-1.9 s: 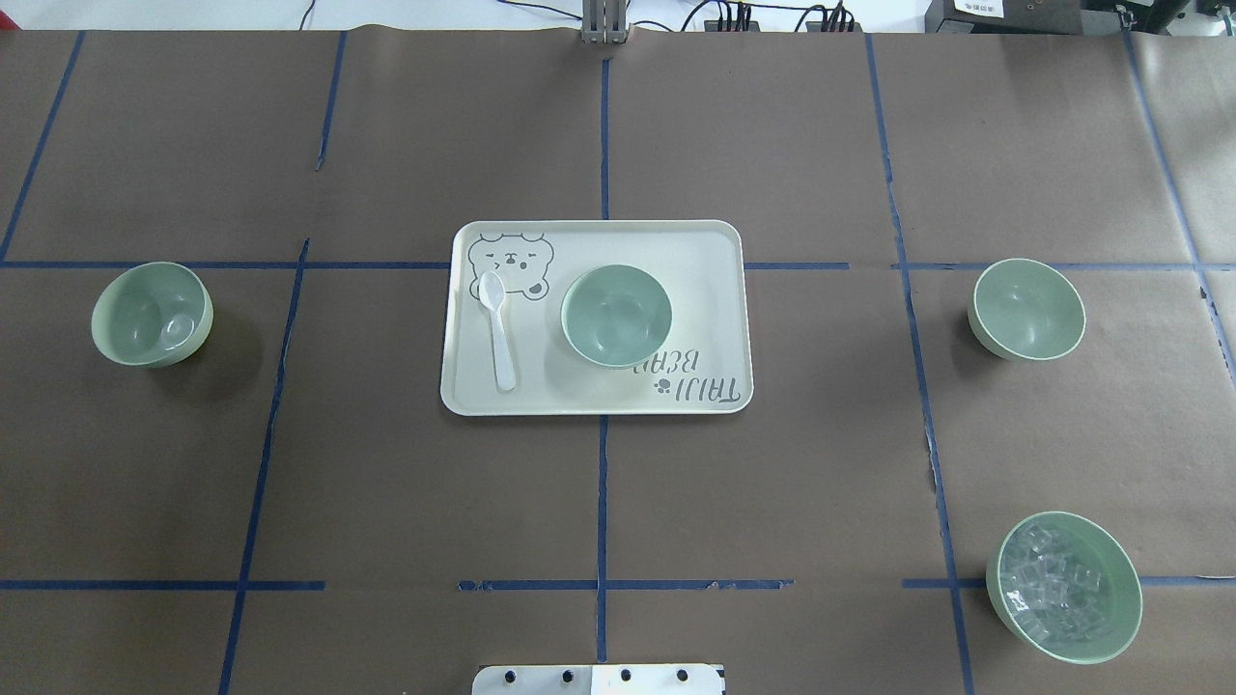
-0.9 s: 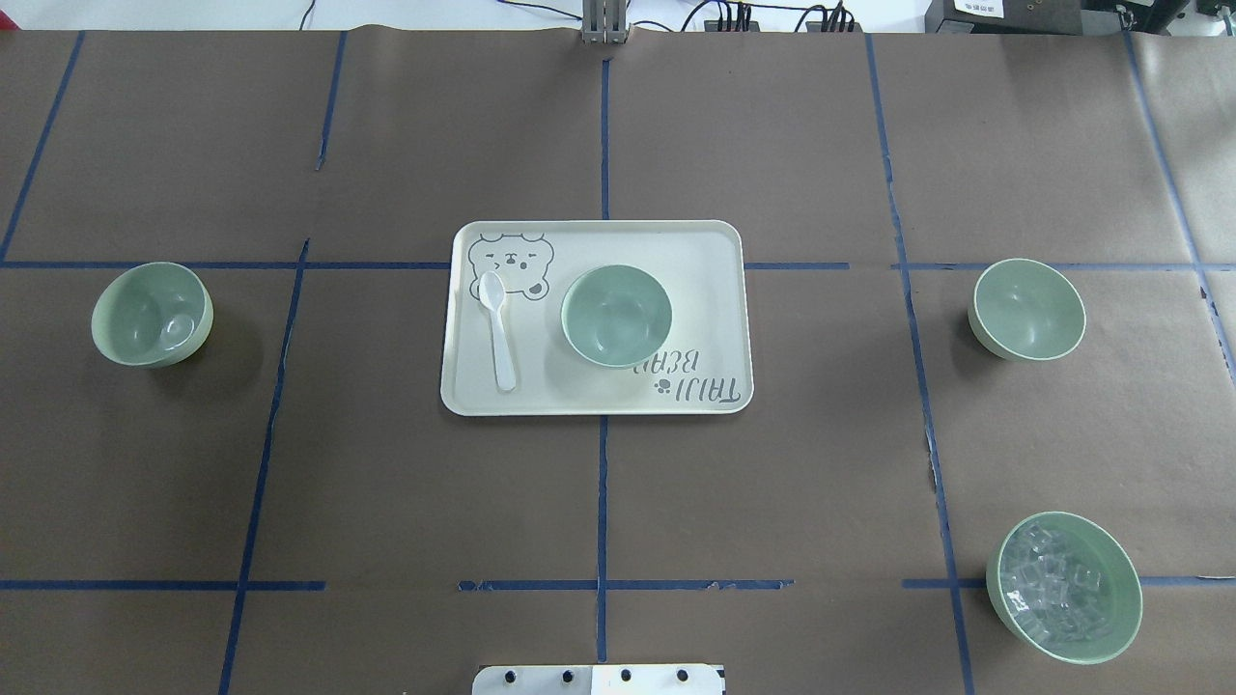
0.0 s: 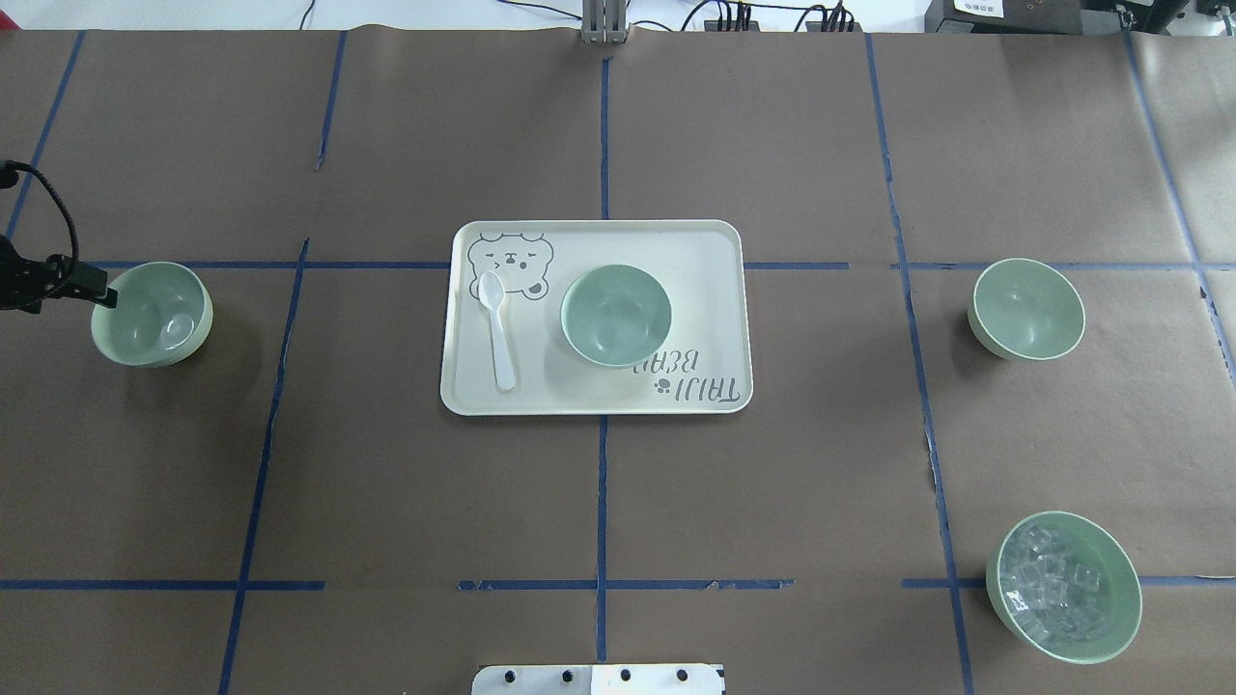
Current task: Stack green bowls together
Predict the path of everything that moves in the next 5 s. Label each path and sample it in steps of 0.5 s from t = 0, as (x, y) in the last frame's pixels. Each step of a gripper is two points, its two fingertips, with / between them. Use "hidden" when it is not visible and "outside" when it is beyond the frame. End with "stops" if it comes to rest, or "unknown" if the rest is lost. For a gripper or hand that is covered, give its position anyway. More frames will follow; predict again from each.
green bowl: (153, 315) (154, 315) (159, 304) (149, 265) (197, 202) (293, 177) (384, 183) (447, 209) (484, 231) (521, 252) (557, 267)
robot's left gripper: (45, 305)/(115, 301) (84, 315)/(146, 310) (118, 315)/(123, 315) (90, 284)/(94, 283) (139, 214)/(143, 212) (243, 195)/(246, 192) (336, 221)/(339, 219) (399, 245)/(403, 243) (426, 261)/(430, 258) (480, 293)/(484, 291) (541, 306)/(545, 304)
robot's right gripper: outside outside outside outside outside (1155, 261)/(1223, 268) (1084, 285)/(1149, 292) (1050, 310)/(1113, 316) (1051, 323)/(1085, 325) (1056, 319)/(1058, 319) (1060, 279)/(1063, 279)

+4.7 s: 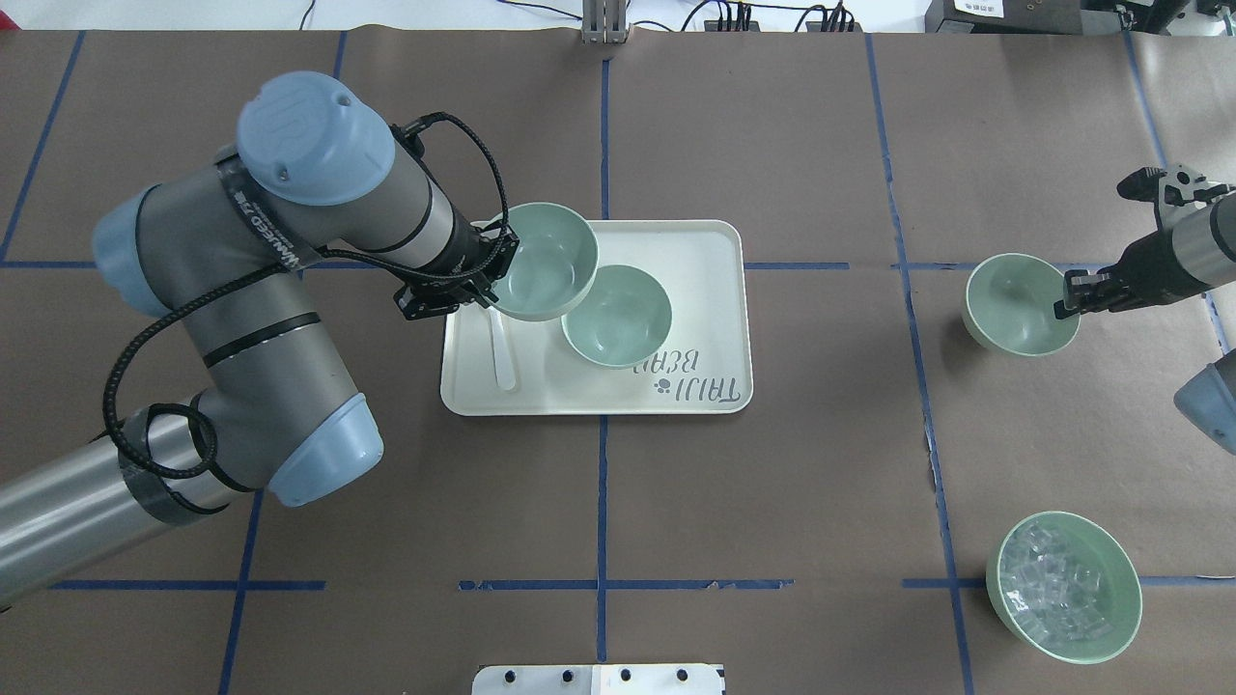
green bowl: (539, 263) (574, 271) (610, 280) (616, 295) (616, 312) stops
green bowl: (1020, 305) (1029, 271) (1037, 237) (1031, 218) (1022, 202) (975, 176) (835, 207) (678, 249) (618, 288) (618, 300) (620, 303)
robot's left gripper: (511, 304)/(515, 302) (551, 304)/(555, 302) (564, 312)/(567, 310) (566, 331)/(583, 319) (521, 317)/(587, 277) (405, 242)/(482, 212) (253, 162)/(339, 148) (173, 133)/(262, 128) (155, 132)/(244, 127) stops
robot's right gripper: (1055, 303)/(1057, 304) (1065, 263)/(1067, 263) (1071, 250)/(1073, 251) (1072, 245)/(1074, 246) (1058, 227)/(1060, 228) (960, 196)/(963, 197) (821, 209)/(824, 210) (695, 251)/(699, 252) (668, 297)/(671, 297) (667, 304)/(672, 304) (650, 291)/(702, 295)

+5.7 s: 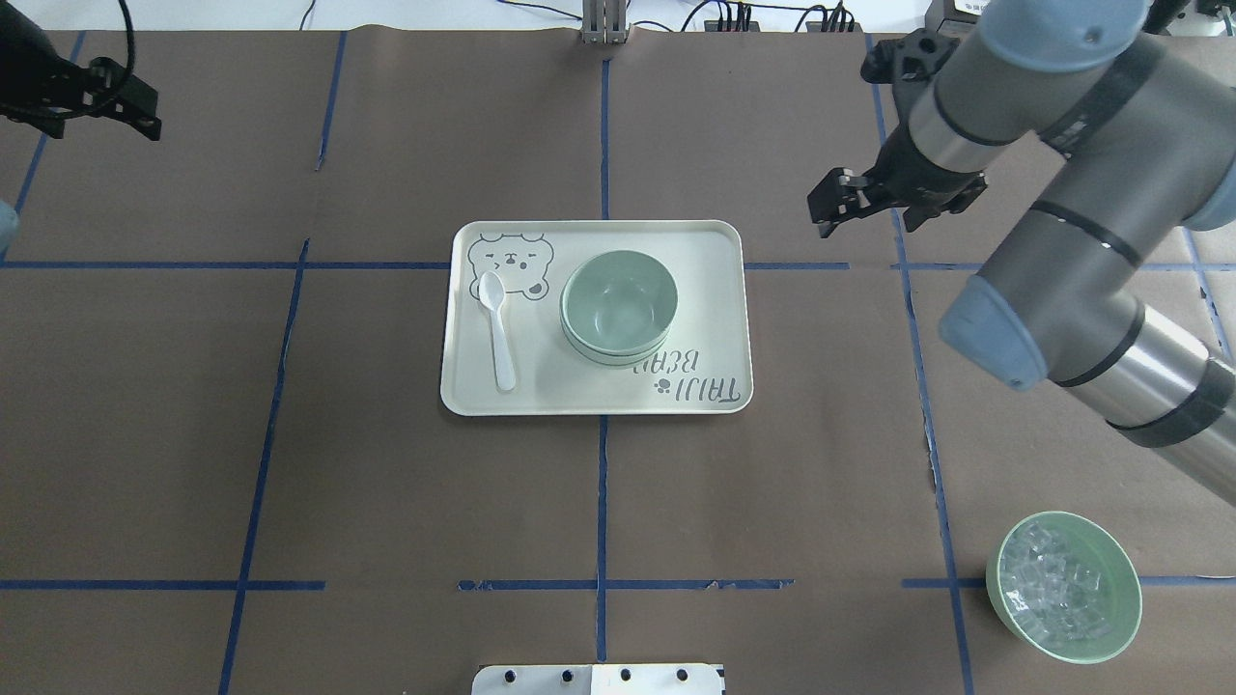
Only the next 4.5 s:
robot's left gripper: (58, 129)/(148, 132) outside outside outside outside outside outside outside stops
robot's right gripper: (824, 232)/(902, 227) (1061, 221)/(1134, 205) outside outside outside outside stops

